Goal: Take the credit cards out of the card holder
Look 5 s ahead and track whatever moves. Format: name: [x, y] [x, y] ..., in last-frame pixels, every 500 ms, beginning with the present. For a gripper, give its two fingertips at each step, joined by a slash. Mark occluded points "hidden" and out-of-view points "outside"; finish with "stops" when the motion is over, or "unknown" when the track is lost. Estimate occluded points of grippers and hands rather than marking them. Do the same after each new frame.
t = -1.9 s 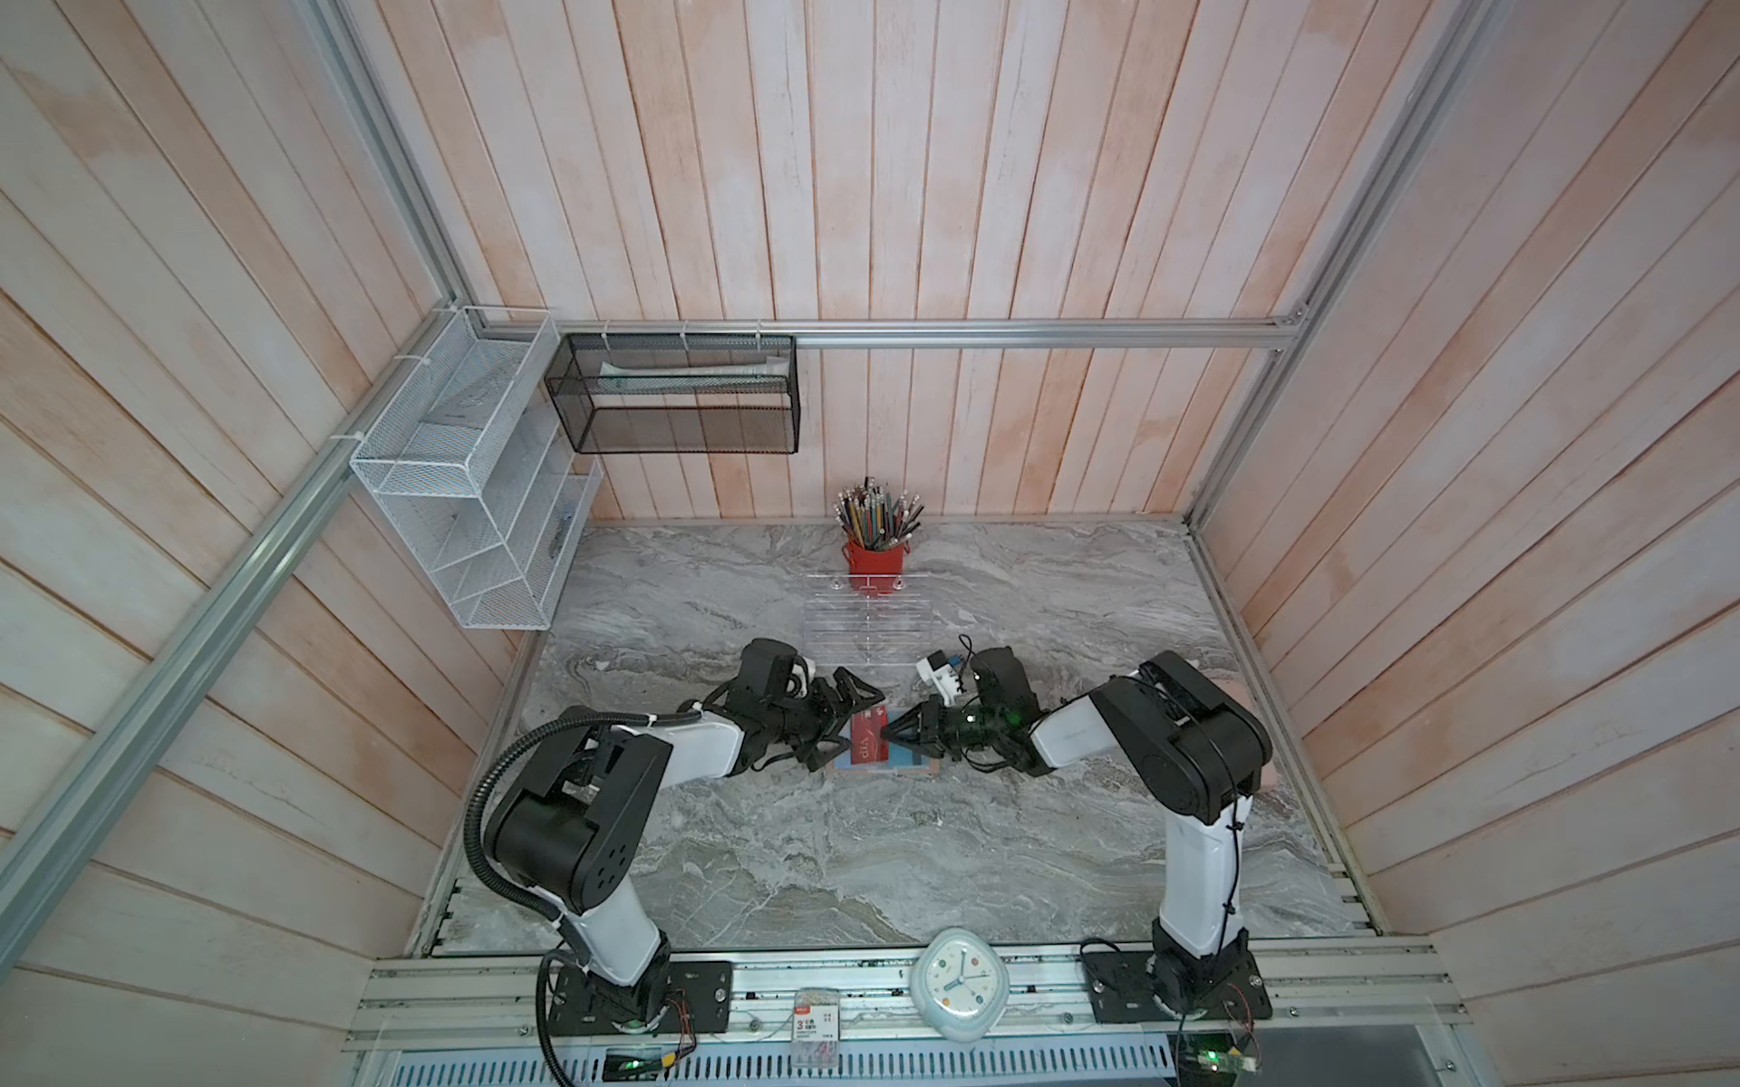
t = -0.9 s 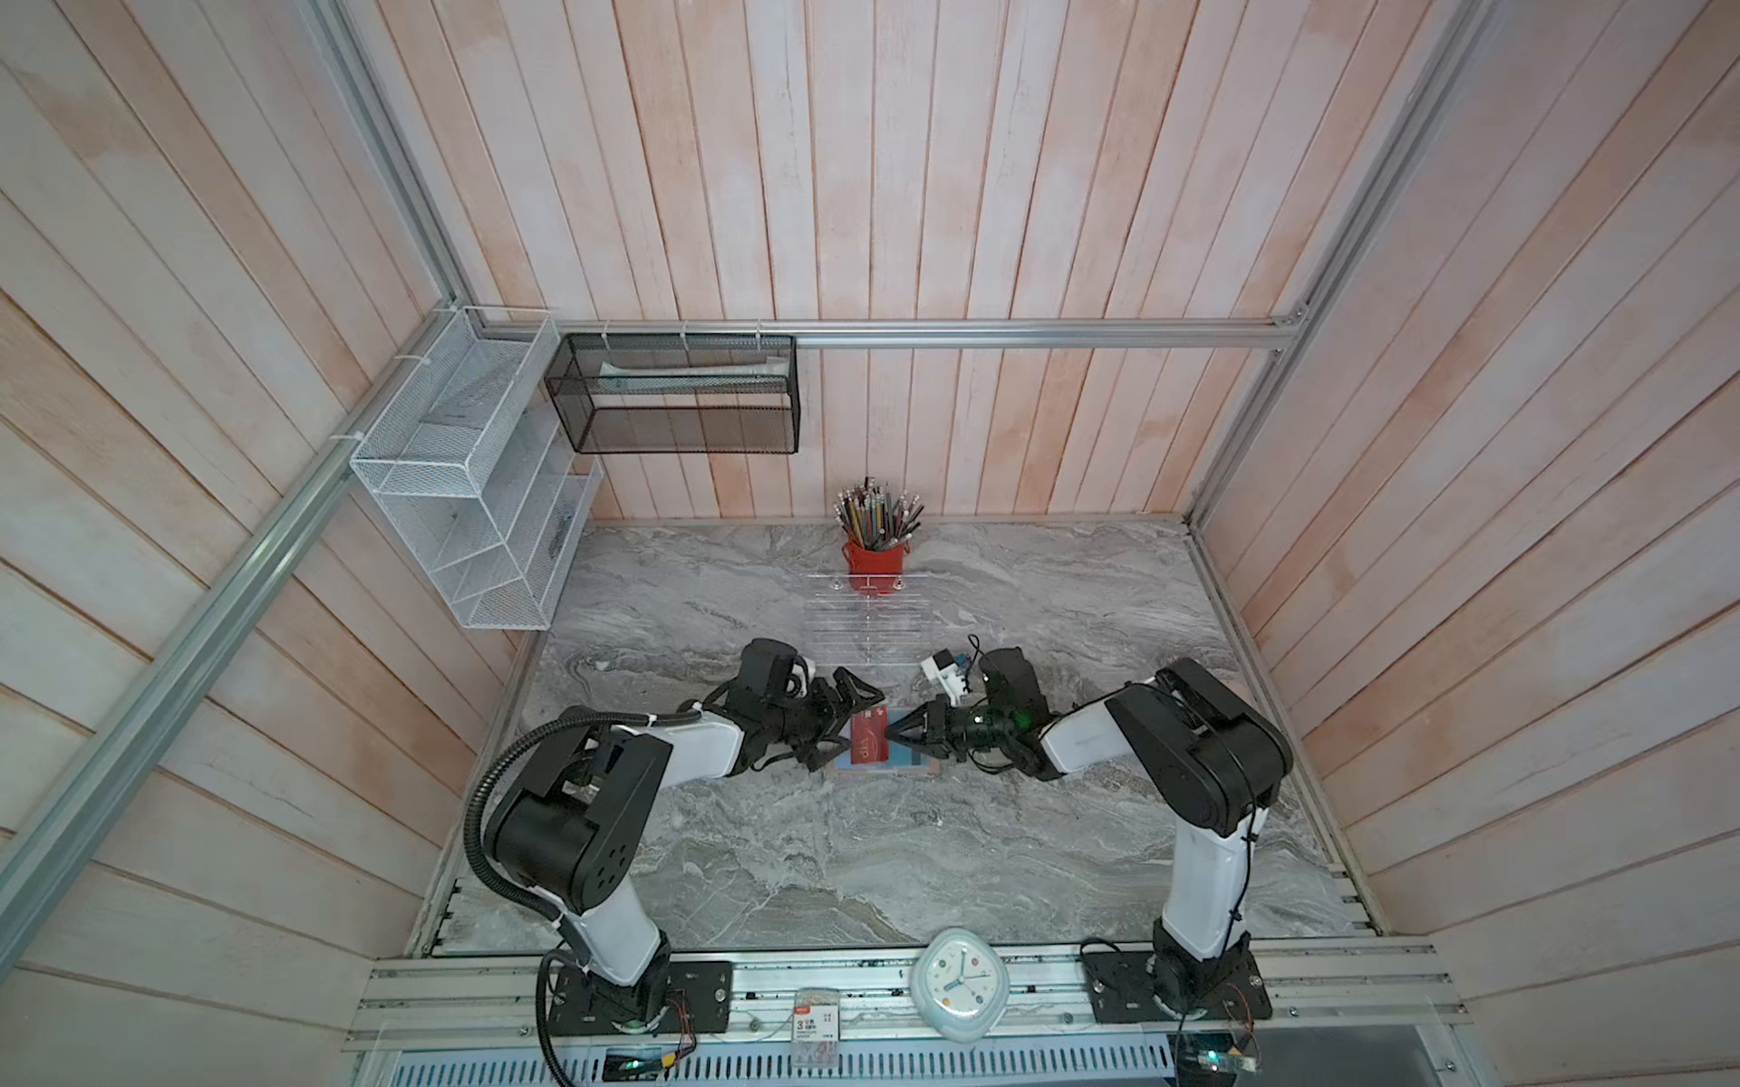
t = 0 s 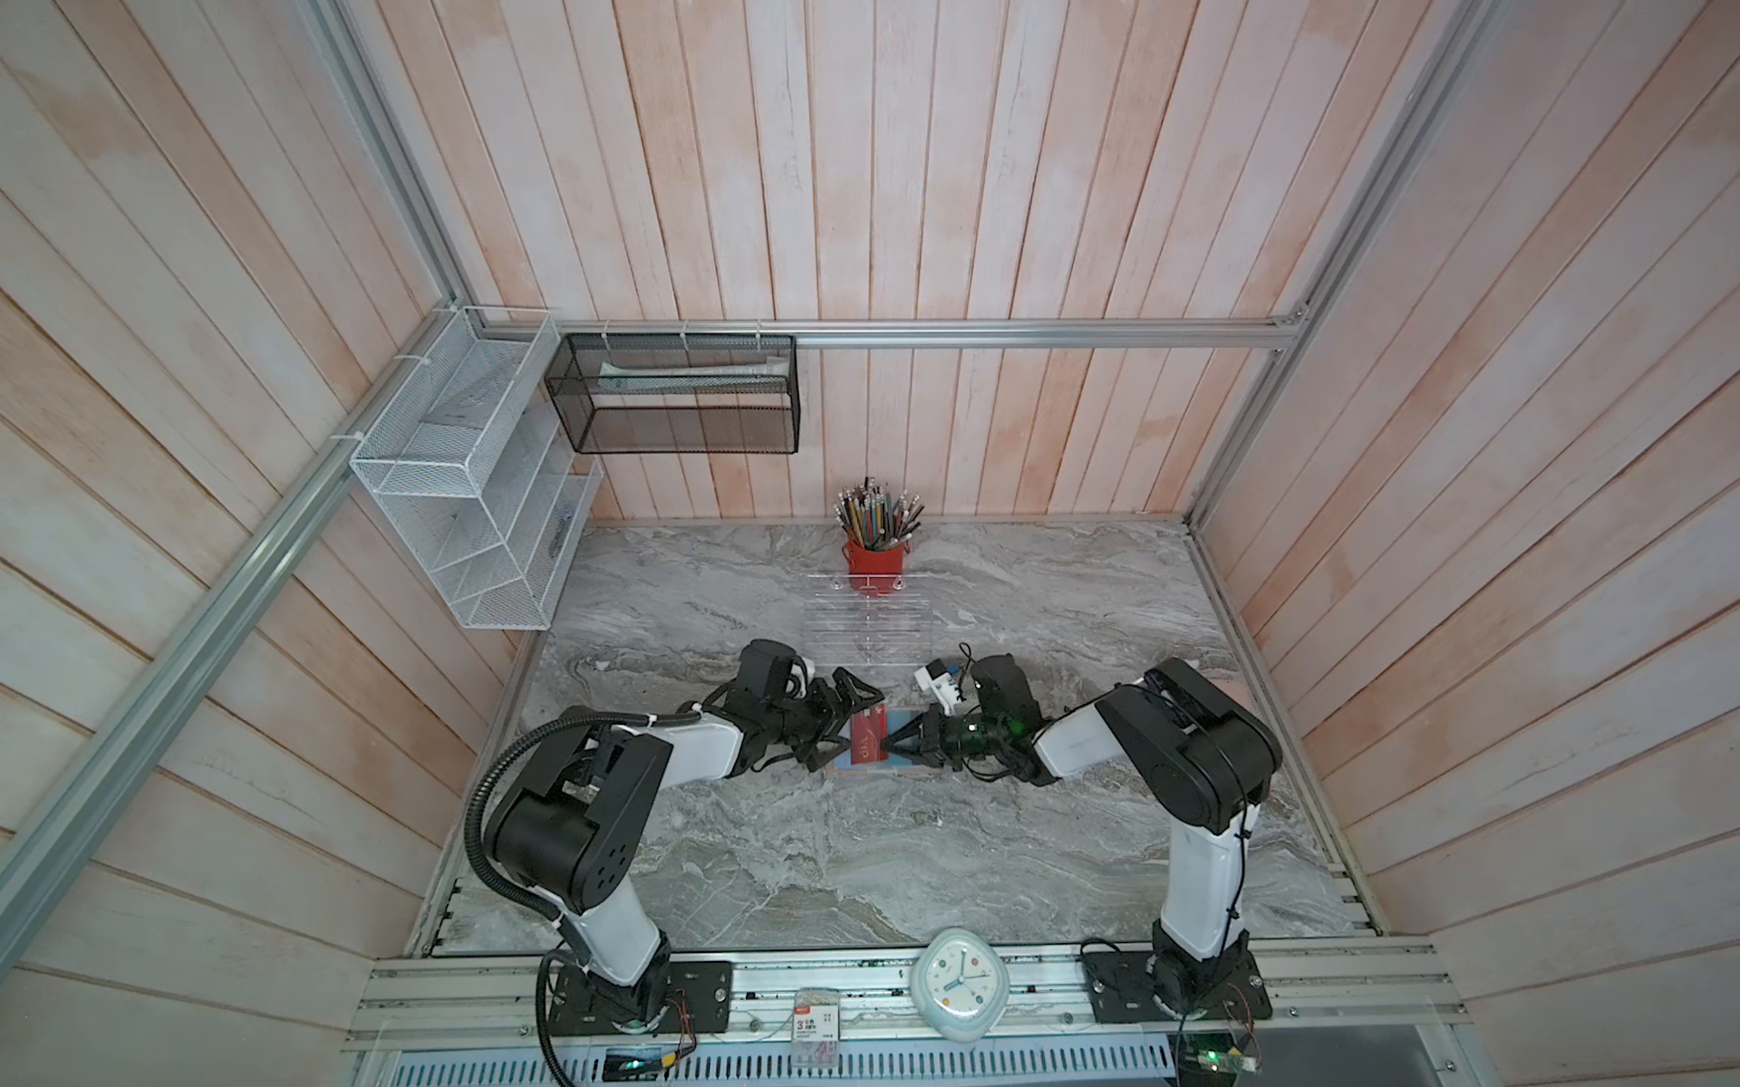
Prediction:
red credit card: [867, 734] [869, 734] [877, 733] [886, 732] [893, 733] [899, 719] [900, 680] [896, 667] stops
robot's left gripper: [849, 743]/[880, 698] [848, 743]/[880, 698] [848, 742]/[880, 698] [846, 740]/[877, 695] [839, 737]/[873, 692] [831, 735]/[868, 691] [853, 677]/[886, 639] [868, 653]/[896, 629] [874, 653]/[893, 640] [881, 656]/[888, 652] [882, 659]/[884, 658]
robot's right gripper: [882, 745]/[883, 746] [885, 746]/[885, 746] [894, 742]/[895, 743] [903, 743]/[904, 744] [910, 745]/[910, 745] [915, 734]/[916, 734] [917, 693]/[918, 694] [914, 681]/[914, 681] stops

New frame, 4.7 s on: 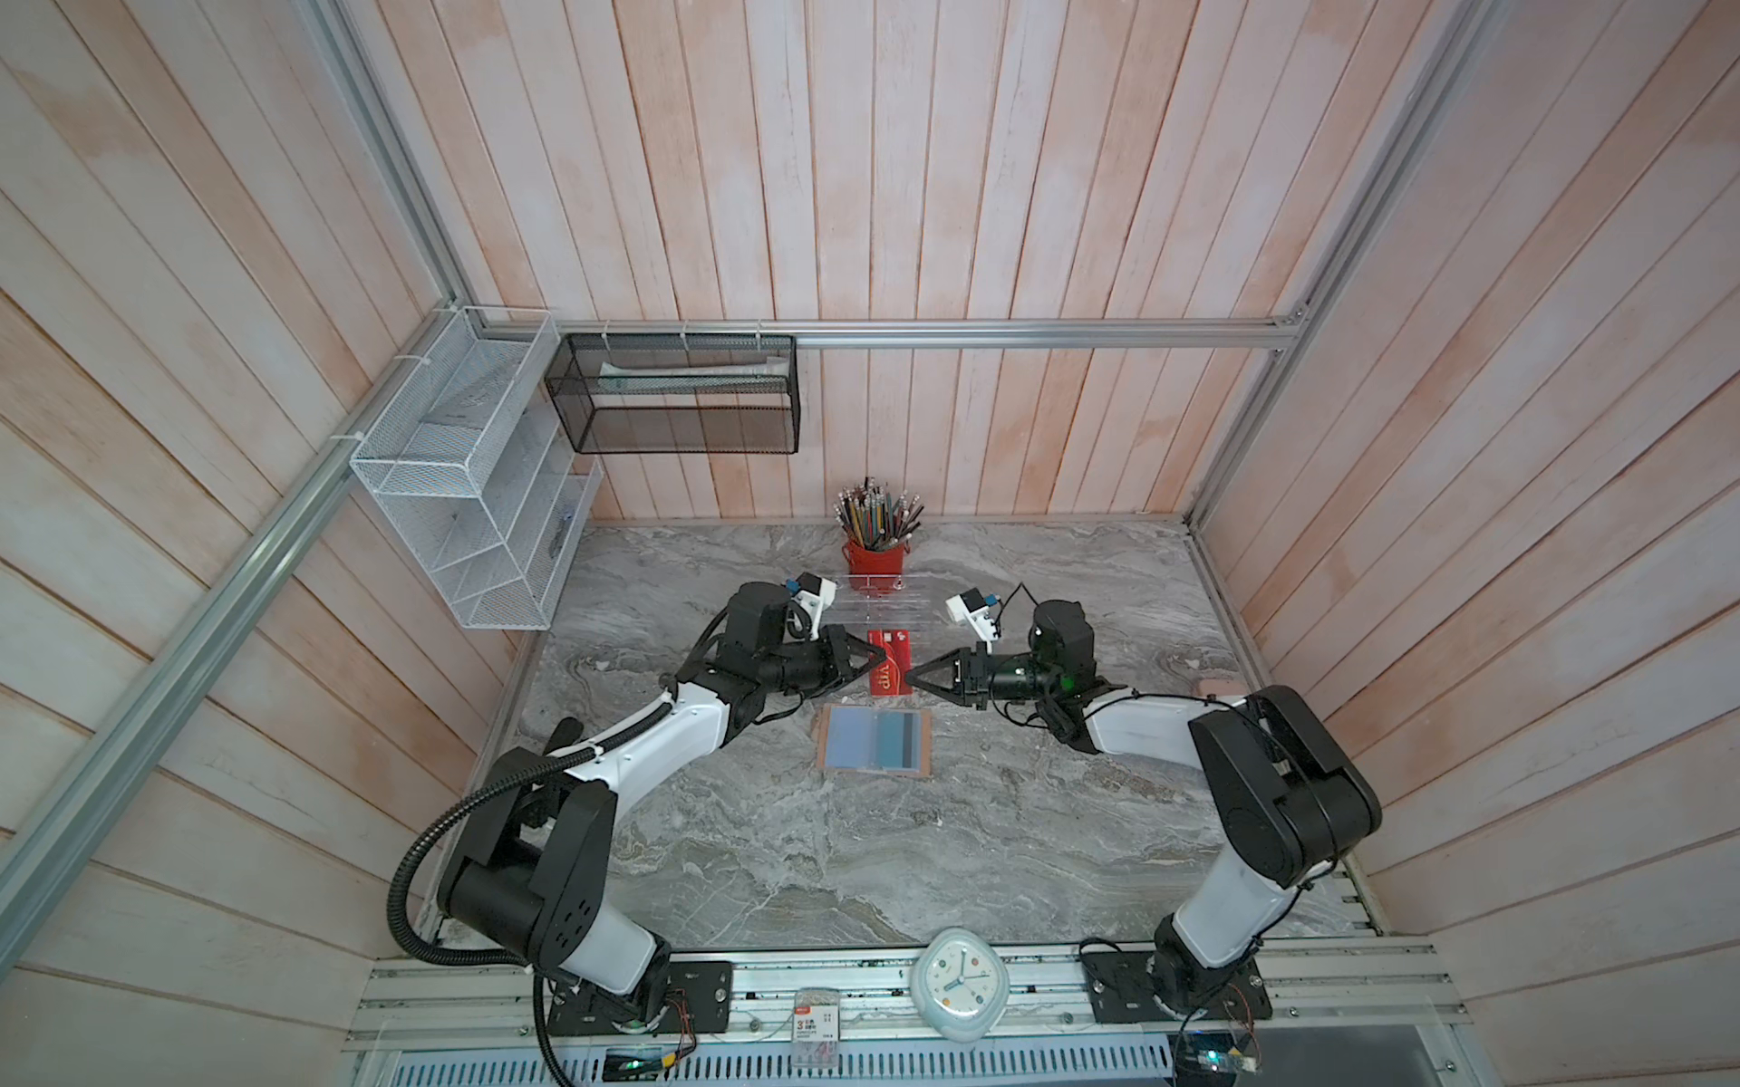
red credit card: [889, 660] [889, 663] [870, 642] [851, 620] [855, 605] [868, 598] [865, 598] [865, 598] [867, 598] [869, 591] [889, 568]
robot's left gripper: [881, 659]/[886, 656] [884, 657]/[885, 656] [873, 643]/[873, 642] [832, 614]/[833, 614] [848, 596]/[848, 596] [859, 596]/[858, 596] [855, 594]/[855, 594] [856, 595]/[856, 595] [858, 595]/[858, 595] [855, 594]/[855, 591] [816, 588]/[822, 578]
robot's right gripper: [906, 678]/[906, 678] [905, 670]/[906, 676] [917, 610]/[929, 622] [899, 545]/[924, 540] [874, 574]/[893, 570] [882, 580]/[893, 577] [881, 580]/[890, 576] [875, 589]/[879, 586] [870, 599]/[870, 599] [871, 597]/[872, 596] [891, 570]/[892, 569]

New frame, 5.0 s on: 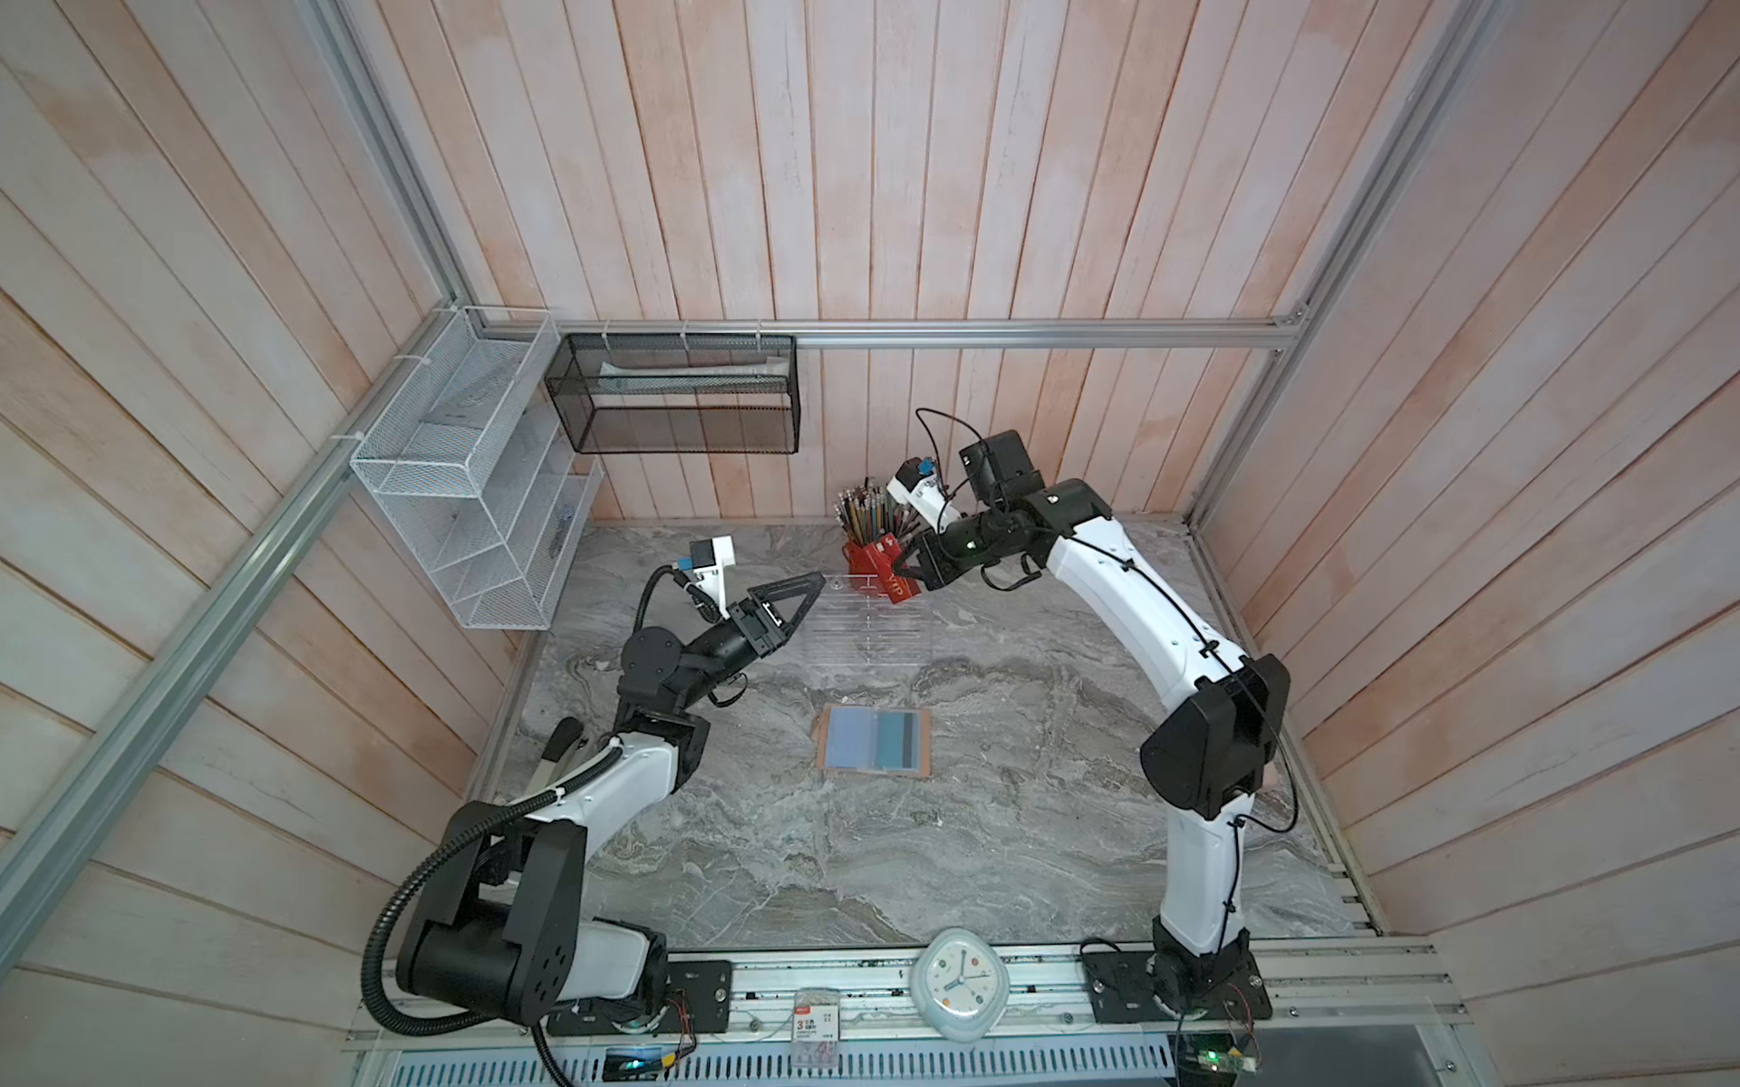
red credit card: [889, 568] hidden hidden [908, 633] hidden hidden hidden hidden hidden hidden hidden
robot's left gripper: [816, 588]/[822, 578] [803, 597]/[812, 582] [796, 605]/[806, 586] [785, 619]/[794, 597] stops
robot's right gripper: [891, 570]/[893, 569] [919, 567]/[920, 565] [907, 602]/[907, 600] [900, 643]/[900, 641] [903, 638]/[903, 636] [899, 637]/[899, 635] [900, 649]/[900, 648] [900, 649]/[900, 647] [900, 653]/[900, 651] [896, 654]/[896, 649] [894, 666]/[892, 633]

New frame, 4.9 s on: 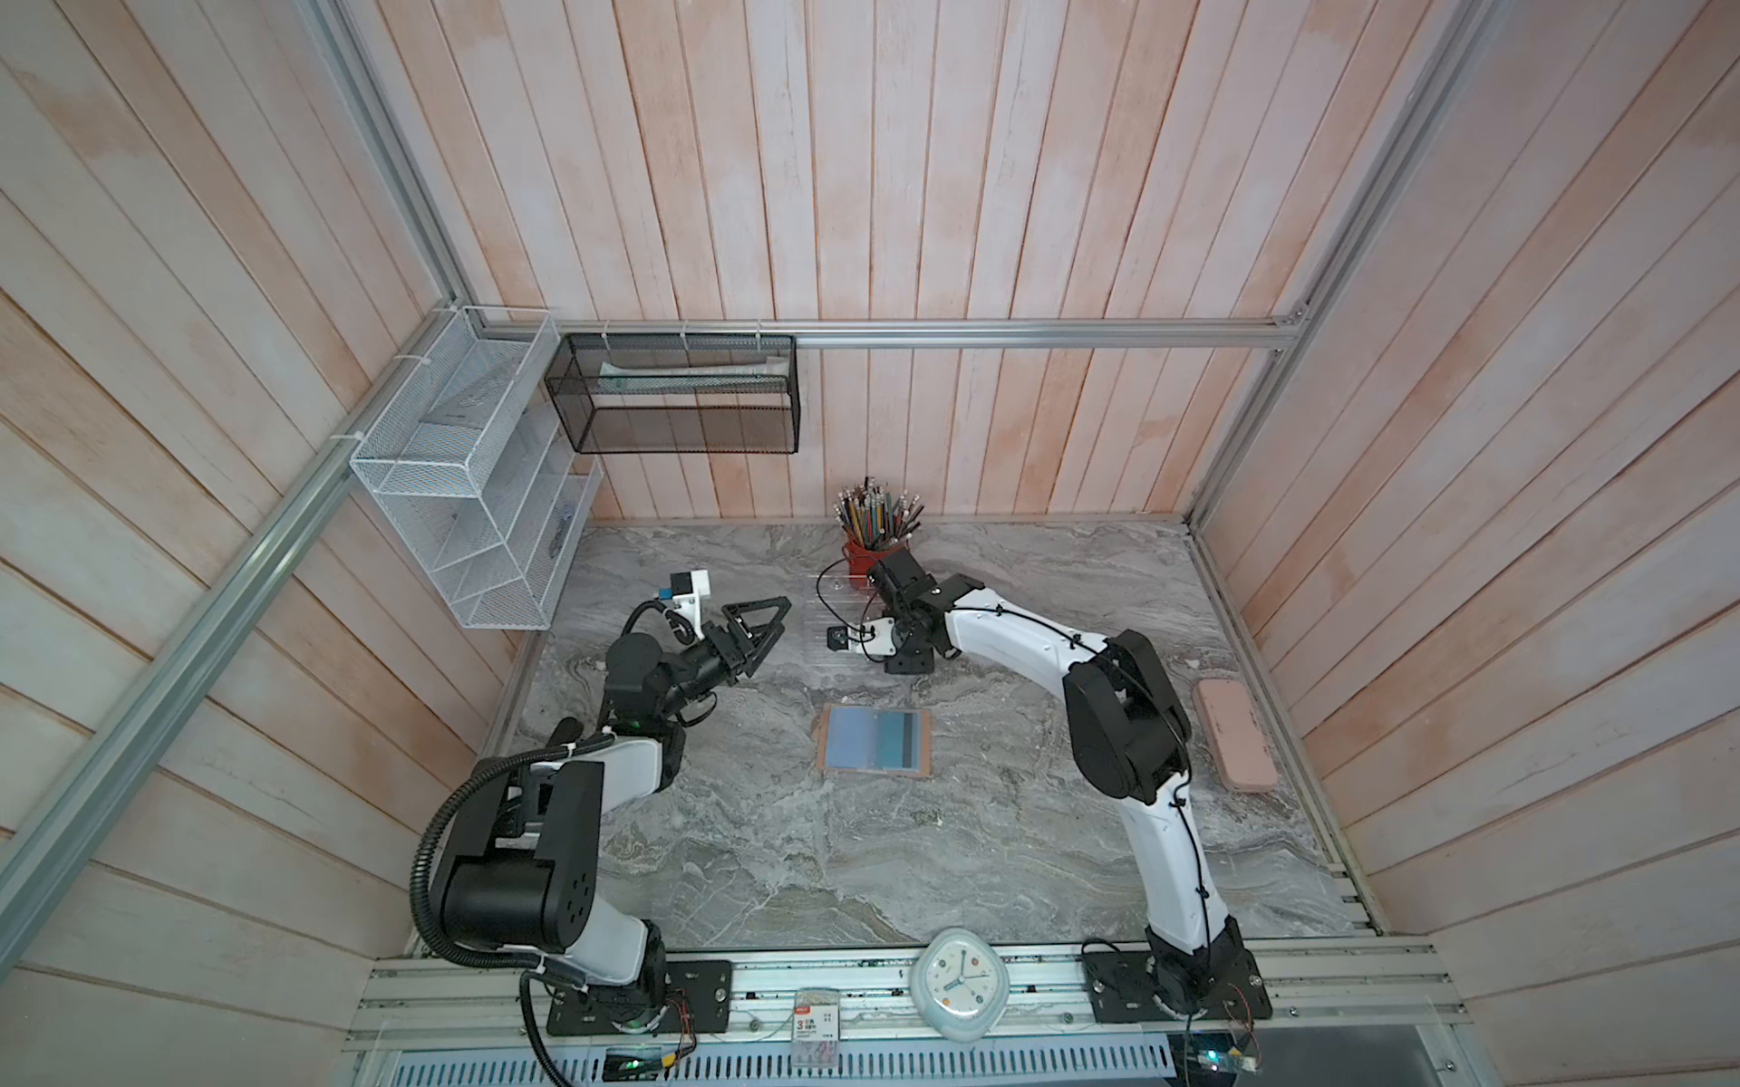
robot's right gripper: [894, 665]/[892, 635] [894, 672]/[892, 614] [883, 642]/[892, 579] [880, 607]/[930, 574] [851, 668]/[897, 659] [855, 667]/[898, 665] [860, 650]/[902, 651] [857, 632]/[899, 633] [854, 621]/[895, 622] [864, 617]/[908, 617] [921, 593]/[969, 599]

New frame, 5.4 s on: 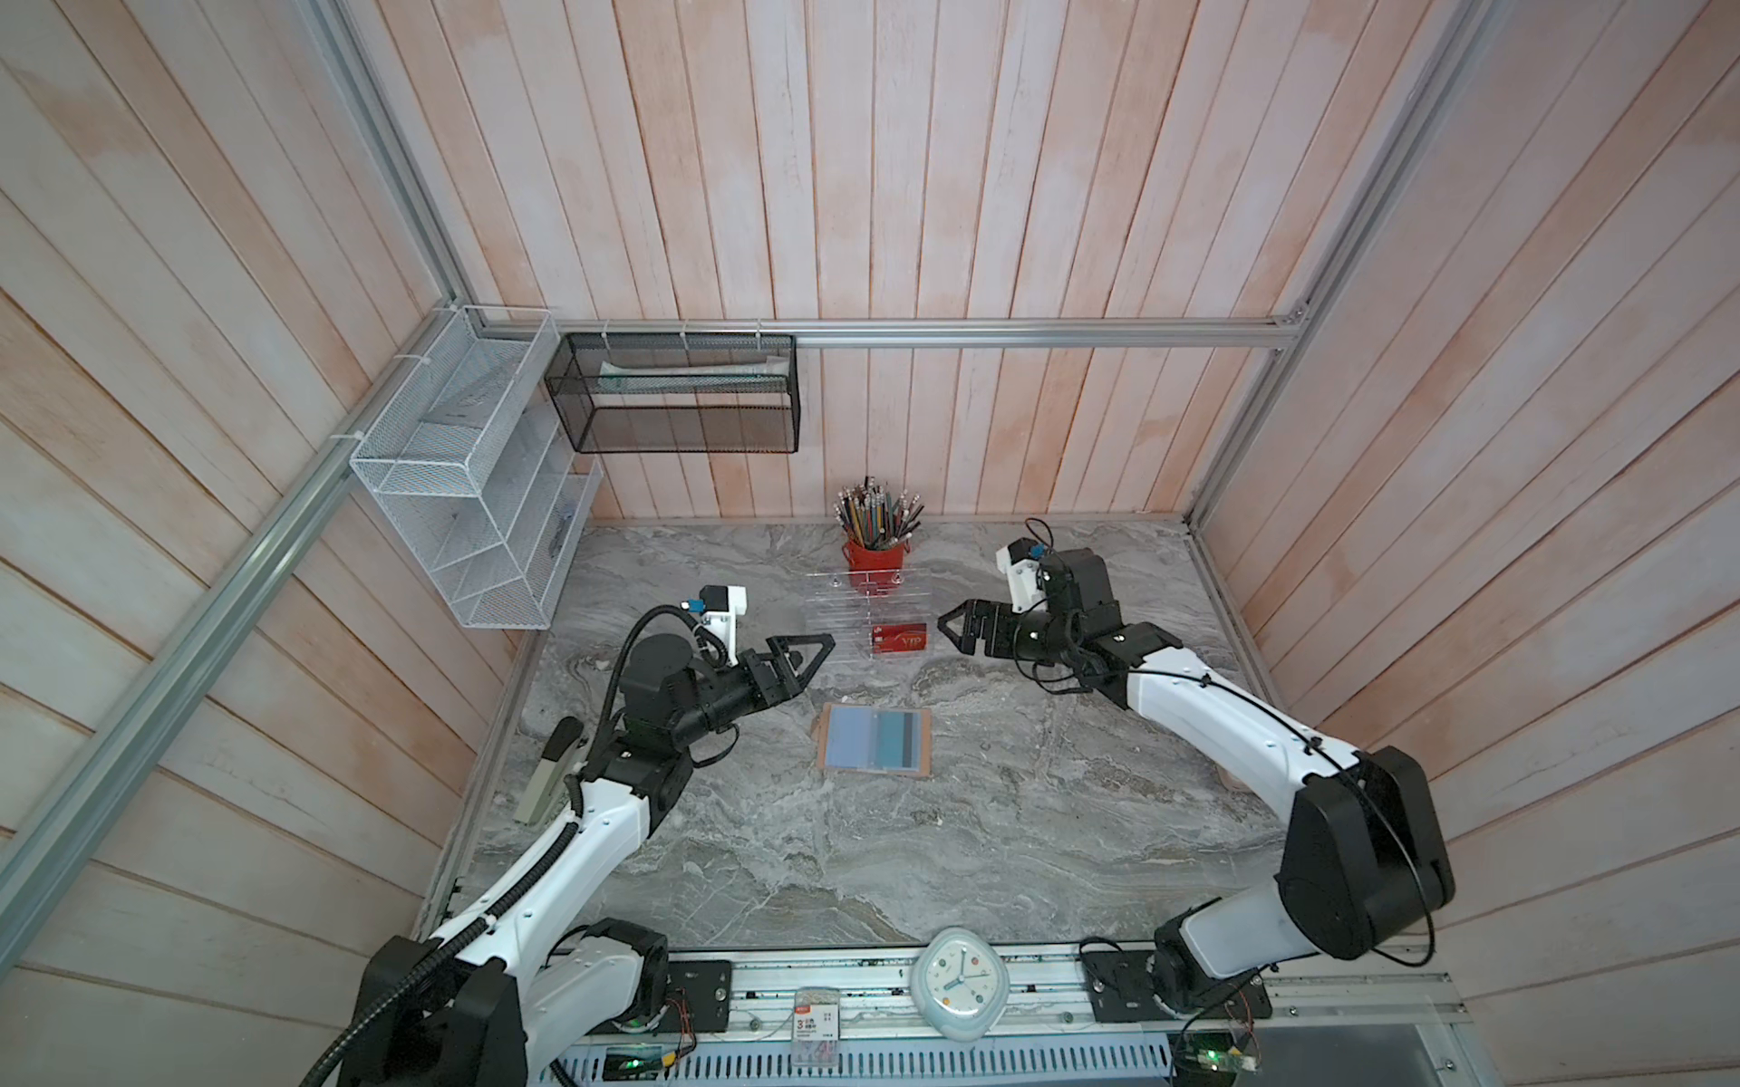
robot's left gripper: [801, 657]/[833, 643] [821, 714]/[866, 699] [844, 716]/[885, 686] [845, 727]/[884, 692] [837, 730]/[875, 693] [835, 737]/[872, 701] [835, 737]/[871, 702] [835, 737]/[871, 701] [825, 736]/[859, 697] stops
robot's right gripper: [942, 623]/[991, 629] [959, 670]/[1000, 682] [915, 733]/[952, 742] [890, 731]/[924, 741] [885, 727]/[919, 739] [887, 733]/[921, 744] [882, 738]/[916, 748] [871, 728]/[904, 736] [849, 728]/[881, 736] [836, 722]/[866, 730] [873, 702]/[917, 702]

